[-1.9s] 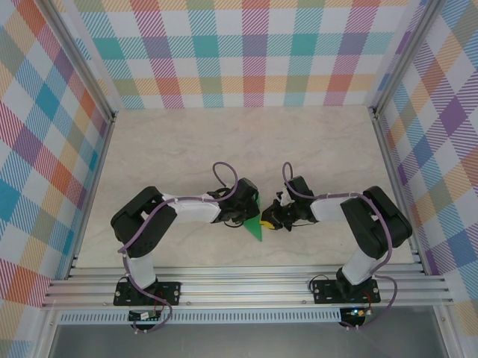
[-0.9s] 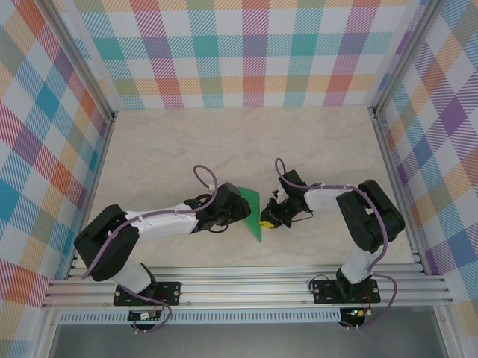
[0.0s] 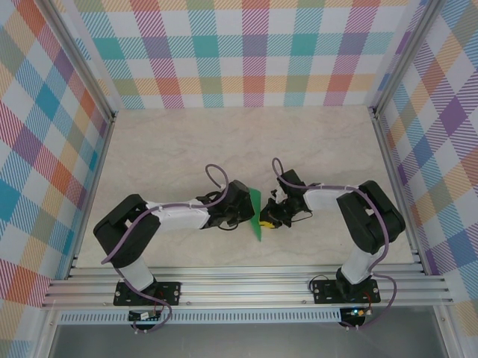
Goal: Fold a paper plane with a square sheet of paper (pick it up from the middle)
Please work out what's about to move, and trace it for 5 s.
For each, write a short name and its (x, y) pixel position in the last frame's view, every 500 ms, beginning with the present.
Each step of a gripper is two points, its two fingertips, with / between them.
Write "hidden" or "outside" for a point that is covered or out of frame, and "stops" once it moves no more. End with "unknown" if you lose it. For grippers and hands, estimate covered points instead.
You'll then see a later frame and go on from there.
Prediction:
green folded paper: (253, 210) (254, 210) (254, 210) (254, 210) (254, 210) (253, 210) (251, 209) (248, 210) (254, 207) (263, 202) (268, 203)
robot's left gripper: (252, 212)/(252, 212) (252, 212)/(252, 212) (251, 213)/(251, 213) (252, 213)/(252, 213) (252, 213)/(252, 213) (252, 213)/(252, 213) (248, 214)/(252, 212) (230, 207)/(243, 202) (229, 208)/(242, 202) (238, 210)/(248, 206) (256, 205)/(263, 203)
robot's right gripper: (260, 222)/(262, 223) (265, 219)/(275, 221) (258, 229)/(266, 224) (252, 232)/(259, 224) (251, 227)/(256, 221) (252, 223)/(255, 220) (253, 221)/(253, 221) (250, 224)/(250, 224) (259, 220)/(259, 220) (268, 215)/(268, 215) (273, 214)/(273, 214)

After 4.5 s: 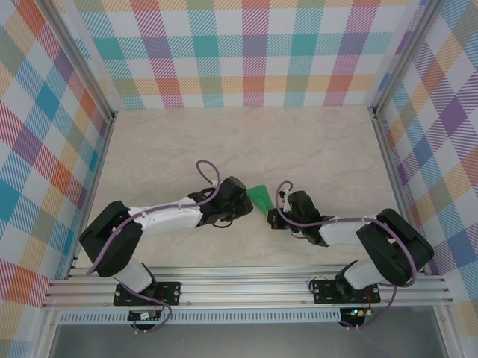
green folded paper: (263, 202) (268, 203) (272, 203) stops
robot's left gripper: (239, 210)/(248, 206) (257, 205)/(263, 203) (265, 203)/(271, 201) (268, 202)/(274, 200) (269, 200)/(275, 199) (270, 200)/(276, 198) (273, 197)/(279, 195) (270, 201)/(275, 200) stops
robot's right gripper: (268, 215)/(268, 215) (273, 214)/(273, 214) (274, 215)/(274, 216) (274, 213)/(283, 217) (280, 207)/(285, 208) (283, 207)/(283, 207) (281, 207)/(281, 207) (280, 208)/(283, 209) (275, 212)/(286, 215) (273, 215)/(283, 216) (277, 215)/(281, 216)

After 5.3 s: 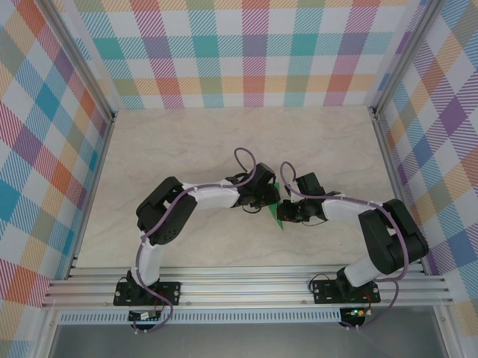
green folded paper: (273, 202) (271, 200) (270, 198) (270, 198) (272, 198) (272, 198) (272, 198) (270, 197) (269, 196) stops
robot's left gripper: (271, 200)/(277, 198) (266, 197)/(275, 193) (270, 198)/(278, 195) (270, 200)/(277, 197) (271, 200)/(278, 197) (272, 199)/(279, 196) (273, 199)/(280, 196) (269, 190)/(281, 186) (269, 198)/(279, 194) (268, 199)/(278, 196) (261, 184)/(271, 181)

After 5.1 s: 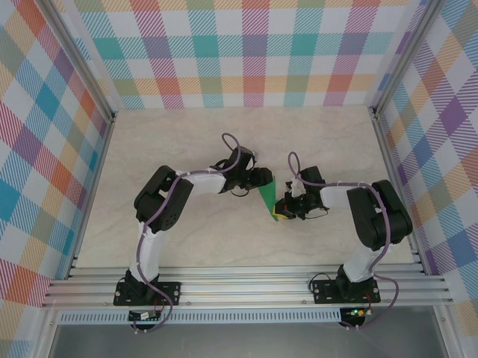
green folded paper: (267, 193) (267, 192) (264, 198) (262, 204) stops
robot's left gripper: (261, 182)/(270, 178) (248, 166)/(258, 162) (249, 183)/(260, 180) (257, 210)/(267, 207) (254, 202)/(264, 199) (256, 192)/(266, 189) (269, 191)/(278, 188) (253, 180)/(262, 178) (246, 170)/(255, 168) (263, 197)/(270, 195) (263, 199)/(269, 198)
robot's right gripper: (274, 214)/(274, 214) (273, 214)/(273, 214) (267, 225)/(267, 225) stops

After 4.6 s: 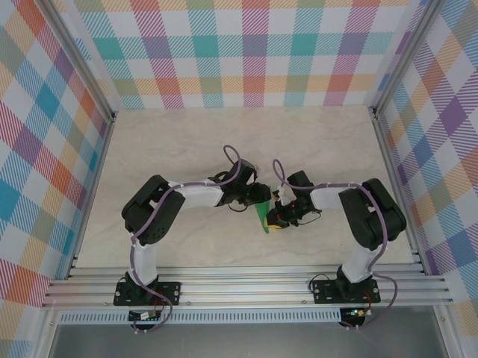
robot's left gripper: (262, 198)/(269, 196) (263, 199)/(269, 198) (263, 199)/(269, 198) (263, 199)/(268, 198) (263, 199)/(269, 198) (250, 195)/(264, 191) (242, 205)/(254, 201) (242, 212)/(244, 212) stops
robot's right gripper: (265, 226)/(265, 226) (266, 223)/(267, 223) (262, 227)/(263, 227) (262, 232)/(263, 232) (268, 239)/(268, 240) (282, 212)/(291, 215) (270, 209)/(280, 212) (262, 211)/(272, 214) (256, 213)/(267, 215) (253, 218)/(264, 218) (251, 216)/(263, 216)

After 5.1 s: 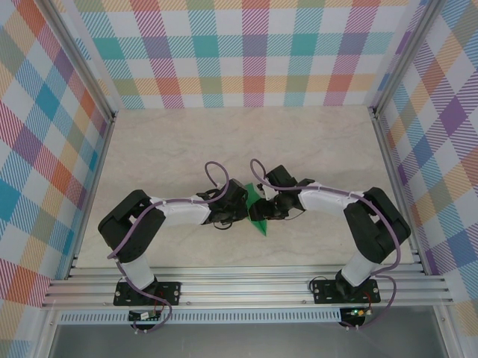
green folded paper: (255, 207) (256, 207) (261, 199) (261, 196) stops
robot's left gripper: (243, 213)/(243, 213) (243, 213)/(244, 212) (236, 210)/(241, 209) (221, 207)/(227, 205) (216, 209)/(223, 207) (211, 208)/(219, 205) (199, 207)/(210, 203) (171, 205)/(196, 196) (140, 197)/(166, 185) (137, 184)/(164, 175) (148, 182)/(174, 178)
robot's right gripper: (252, 218)/(263, 217) (257, 218)/(263, 217) (264, 211)/(264, 211) (262, 204)/(263, 204) (260, 205)/(264, 205) (258, 194)/(270, 193) (276, 177)/(297, 175) (321, 180)/(350, 185) (327, 181)/(353, 186) (321, 172)/(346, 175) (317, 171)/(342, 172)

